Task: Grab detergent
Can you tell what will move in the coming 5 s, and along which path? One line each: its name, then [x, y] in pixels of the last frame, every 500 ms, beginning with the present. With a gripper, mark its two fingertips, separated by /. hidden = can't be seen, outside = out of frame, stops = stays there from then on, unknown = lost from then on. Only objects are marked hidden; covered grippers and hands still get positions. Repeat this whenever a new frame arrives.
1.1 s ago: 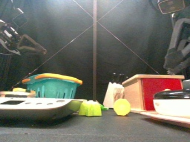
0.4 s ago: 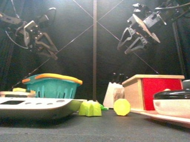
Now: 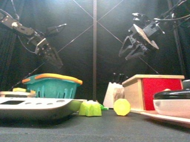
teal basket with orange handles: [52, 90] [52, 90] [47, 91] [51, 93] [54, 92] stops
left gripper: [62, 65]/[60, 68] [61, 86]/[55, 86] [62, 96]/[53, 95] [66, 88]/[58, 88] [70, 82]/[64, 83] [67, 88]/[61, 89] [69, 95]/[58, 95] [69, 97]/[58, 97] [69, 99]/[58, 99] [69, 99]/[58, 99] [68, 96]/[57, 96]
right gripper: [120, 56]/[126, 59] [121, 61]/[128, 64] [121, 63]/[128, 66] [121, 65]/[128, 67] [121, 67]/[128, 69] [121, 67]/[128, 69] [121, 68]/[128, 70] [120, 70]/[127, 72] [120, 71]/[127, 73] stops

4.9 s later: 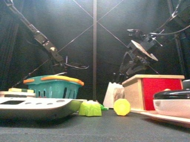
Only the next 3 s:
left gripper: [69, 98]/[57, 98] [68, 96]/[56, 96] [67, 100]/[56, 100] [65, 103]/[55, 103] [64, 104]/[55, 103] [66, 100]/[57, 100] [68, 96]/[59, 97]
right gripper: [120, 72]/[127, 74] [120, 73]/[127, 75] [120, 75]/[127, 76] [120, 76]/[127, 78] stops

